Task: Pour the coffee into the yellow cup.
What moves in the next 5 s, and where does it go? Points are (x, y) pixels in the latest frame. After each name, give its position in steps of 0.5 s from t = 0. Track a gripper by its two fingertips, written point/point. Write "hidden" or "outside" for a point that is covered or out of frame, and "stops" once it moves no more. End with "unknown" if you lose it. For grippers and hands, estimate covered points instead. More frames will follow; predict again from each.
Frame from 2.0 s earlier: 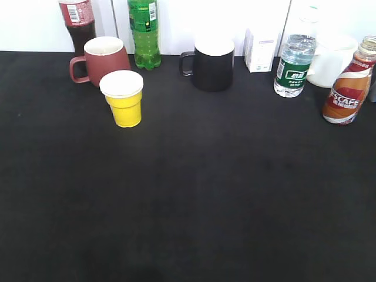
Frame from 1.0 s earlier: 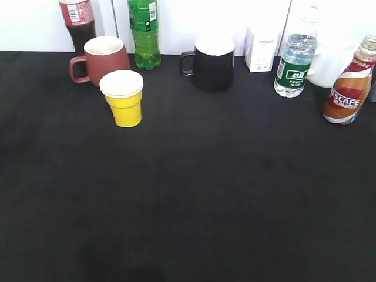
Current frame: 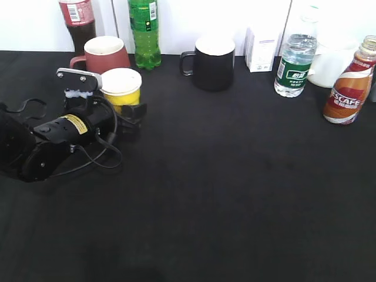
yellow paper cup: (122, 96) (173, 83) (181, 92) (181, 92) (181, 92) (205, 99) (230, 105) (249, 112) (250, 117) (251, 122) (251, 122)
Nescafe coffee bottle: (350, 83) (350, 83) (350, 83) (350, 83) (351, 82) (336, 68) (321, 55) (308, 45) (305, 48) (302, 50) (301, 51)
robot's left gripper: (119, 105)/(143, 109) (180, 94)/(193, 106) (189, 105)/(199, 118) (189, 105)/(199, 118) (190, 104)/(200, 118) (191, 103)/(200, 117) (236, 119)/(246, 138) (250, 124)/(262, 143) (248, 126)/(260, 145) (249, 133)/(259, 155) (249, 134)/(259, 156)
robot's right gripper: outside outside outside outside (333, 102)/(370, 106) (332, 88)/(360, 91) (285, 68)/(309, 44) (288, 59)/(304, 25) (292, 57)/(302, 23) (295, 56)/(304, 22) (296, 55)/(304, 21)

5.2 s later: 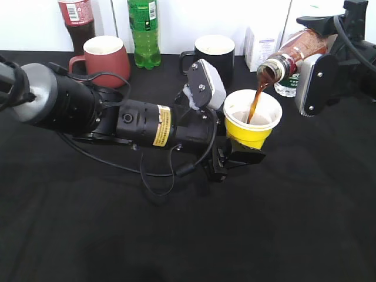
yellow paper cup: (251, 122) (251, 122) (250, 119) (202, 100) (139, 77) (137, 80) (136, 84) stops
Nescafe coffee bottle: (300, 52) (299, 53) (298, 51) (302, 45) (307, 37) (314, 46) (321, 55) (323, 65) (318, 76) (313, 86) (313, 86)
robot's left gripper: (249, 134)/(259, 156) (248, 134)/(258, 156) (248, 133)/(259, 155) (207, 99)/(219, 114) (143, 88)/(156, 97) (142, 95)/(155, 103) (118, 100)/(137, 111) (106, 88)/(127, 102) (101, 80)/(123, 95) (68, 93)/(98, 100) outside
robot's right gripper: (296, 55)/(303, 22) (297, 54)/(302, 21) (295, 55)/(303, 21) (270, 65)/(295, 49) (270, 59)/(295, 49) (270, 59)/(295, 48) (278, 52)/(305, 45) (288, 102)/(313, 99) (294, 111)/(326, 110) (356, 91)/outside outside

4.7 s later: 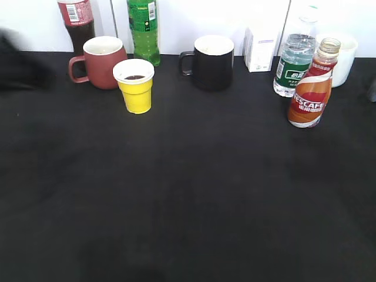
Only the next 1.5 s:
robot's left gripper: (12, 67)/(43, 77) outside stops

